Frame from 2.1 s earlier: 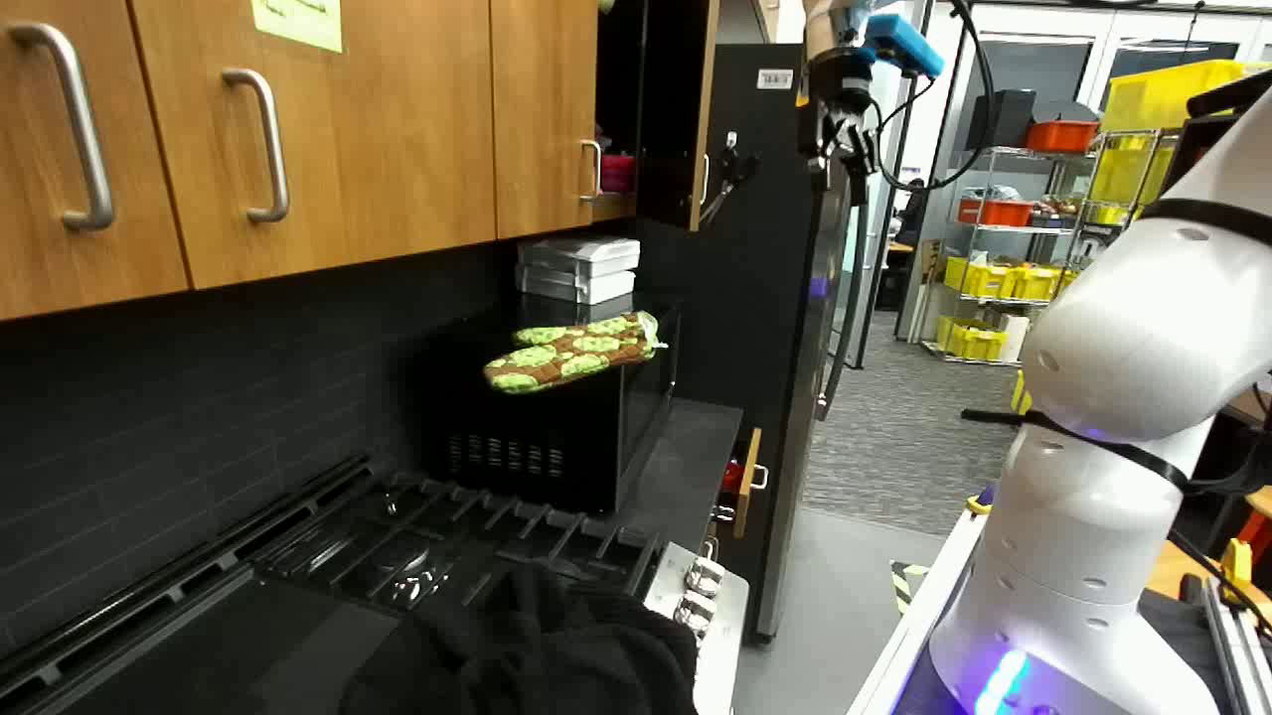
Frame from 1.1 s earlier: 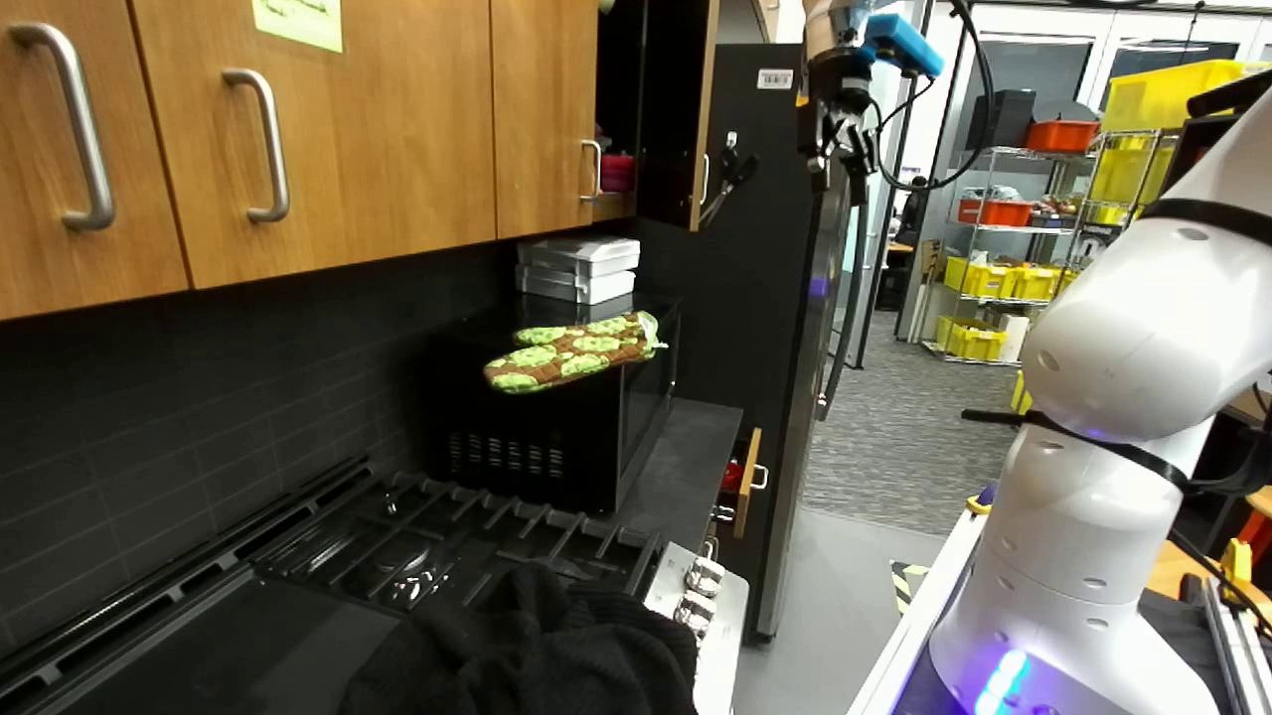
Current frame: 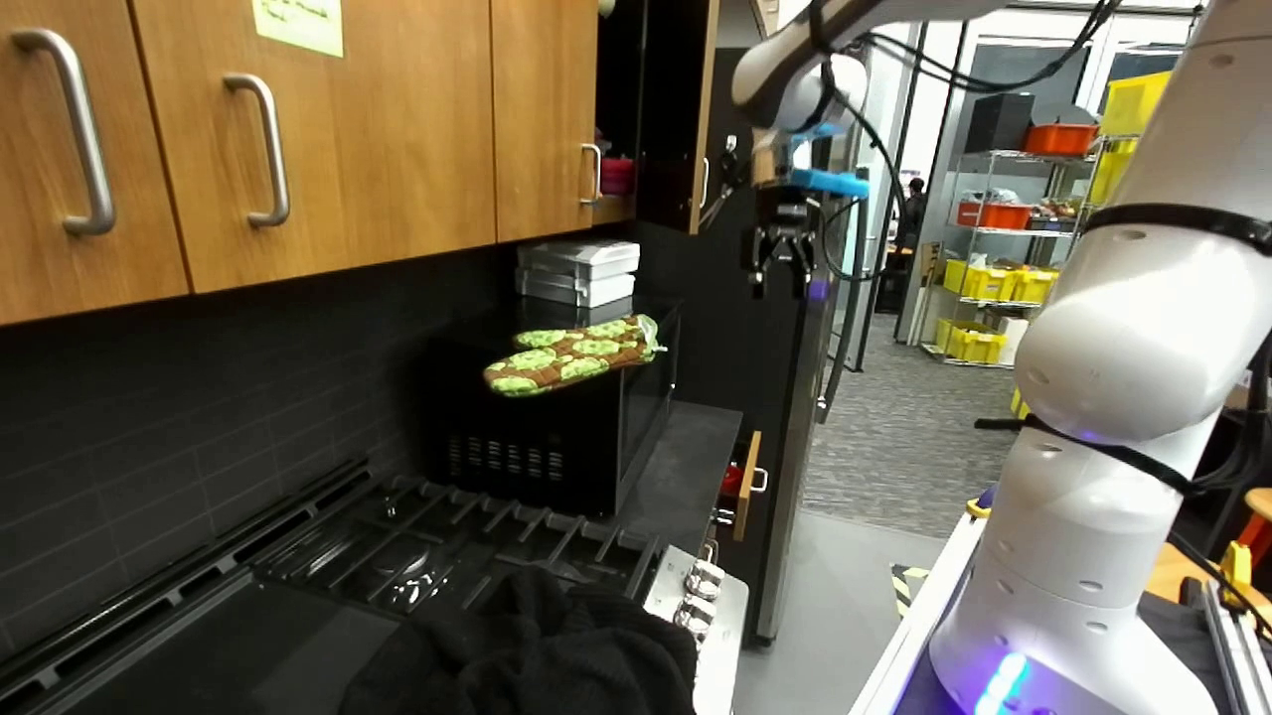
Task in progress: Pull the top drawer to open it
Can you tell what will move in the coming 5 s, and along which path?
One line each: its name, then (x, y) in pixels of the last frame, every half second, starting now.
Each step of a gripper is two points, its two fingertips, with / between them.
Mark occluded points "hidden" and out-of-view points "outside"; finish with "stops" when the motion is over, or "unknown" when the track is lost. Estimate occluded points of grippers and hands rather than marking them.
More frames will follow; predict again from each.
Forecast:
gripper: (799, 295)/(762, 295) (796, 401)/(756, 403) (792, 411)/(751, 413) (807, 432)/(761, 437) (827, 496)/(779, 503) (811, 541)/(764, 533) (797, 529)/(752, 511) (757, 529)/(713, 512) (782, 571)/(734, 554) (777, 571)/(731, 552) (774, 579)/(730, 560)

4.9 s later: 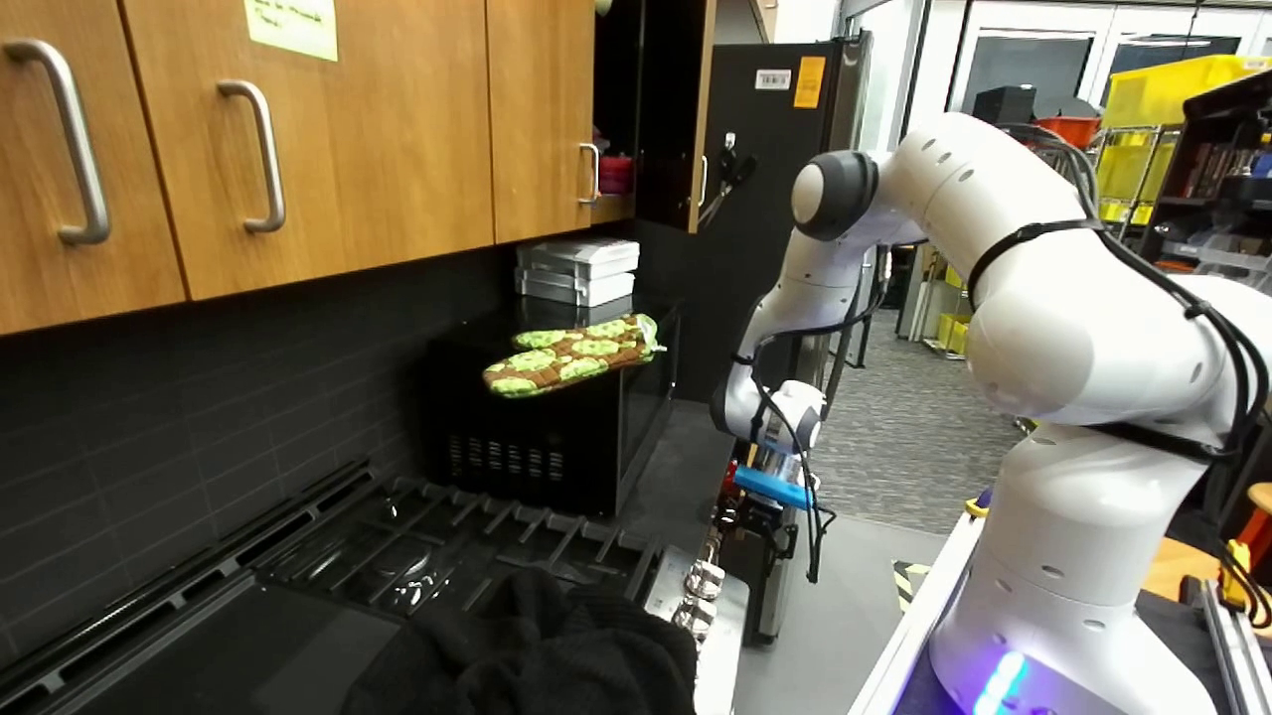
gripper: (766, 573)/(721, 553) (783, 596)/(738, 578) (780, 582)/(737, 565) (783, 569)/(740, 551) (781, 559)/(738, 544) (765, 553)/(722, 538) (762, 554)/(721, 537) (756, 571)/(716, 548) (751, 576)/(717, 546) (746, 585)/(715, 551) (746, 598)/(714, 564)

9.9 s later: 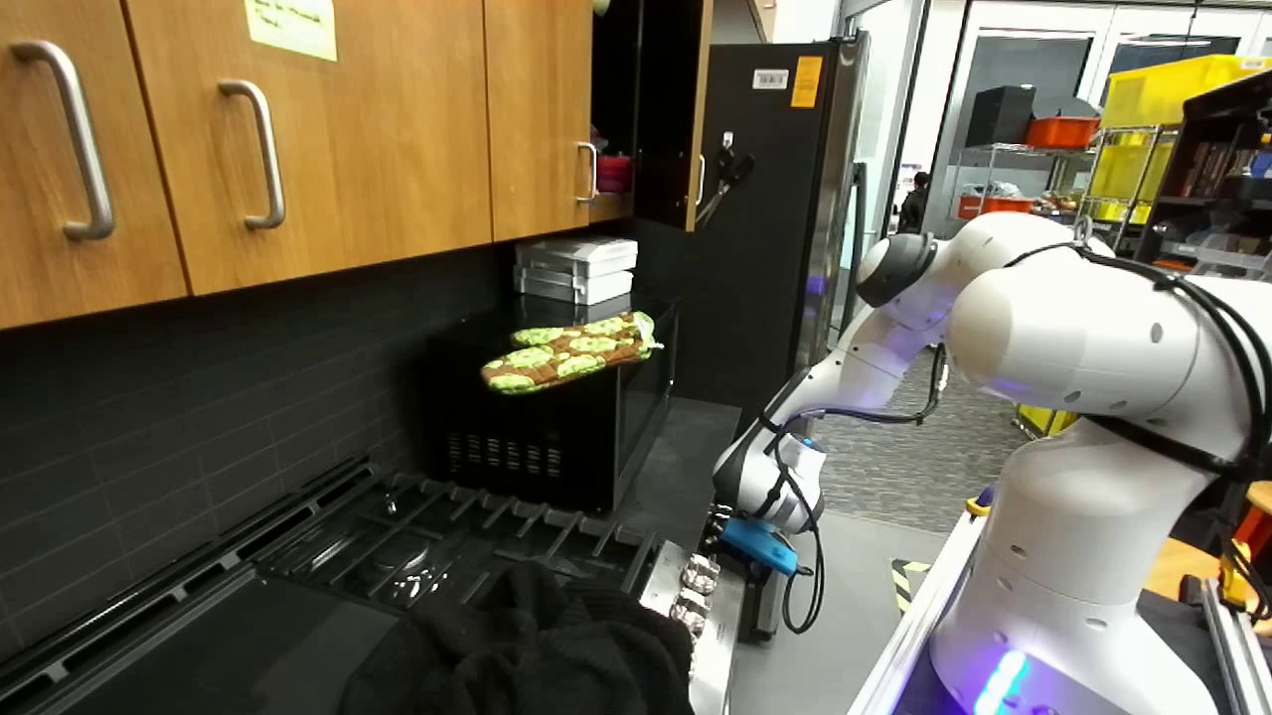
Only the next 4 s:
wood-front drawer with metal handle: (704, 550) (726, 550) (733, 554) (739, 558) (745, 562) (751, 564) (754, 566) (768, 571) (792, 578)
gripper: (740, 592)/(702, 570) (772, 591)/(735, 567) (793, 597)/(755, 572) (810, 603)/(771, 577) (825, 609)/(787, 581) (831, 613)/(793, 583) (834, 616)/(797, 583) (856, 624)/(818, 588) (904, 638)/(864, 600)

